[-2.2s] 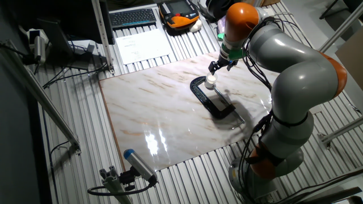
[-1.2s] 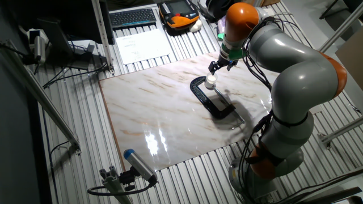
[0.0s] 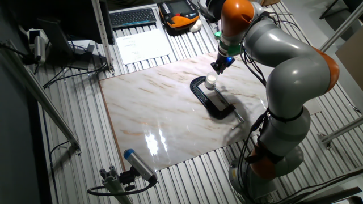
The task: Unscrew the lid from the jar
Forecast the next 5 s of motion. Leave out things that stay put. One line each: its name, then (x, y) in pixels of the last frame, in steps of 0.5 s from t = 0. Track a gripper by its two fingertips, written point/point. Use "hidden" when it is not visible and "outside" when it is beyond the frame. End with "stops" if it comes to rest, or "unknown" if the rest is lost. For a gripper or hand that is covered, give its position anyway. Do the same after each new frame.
gripper: (217, 73)/(220, 72) (219, 73)/(219, 73) (218, 72)/(218, 72) (217, 72)/(217, 72) (215, 74)/(215, 74) (214, 74)/(214, 74) stops

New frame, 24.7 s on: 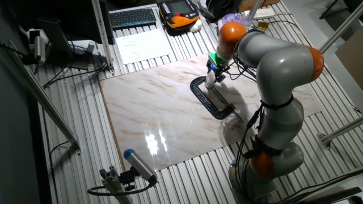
gripper: (208, 73)/(214, 81) (208, 73)/(214, 80) (208, 73)/(215, 80) (207, 73)/(215, 80) (207, 74)/(215, 79) (207, 74)/(216, 79) (206, 75)/(216, 78) (206, 75)/(216, 77) (206, 75)/(216, 75) (206, 75)/(216, 74) (206, 74)/(216, 73)

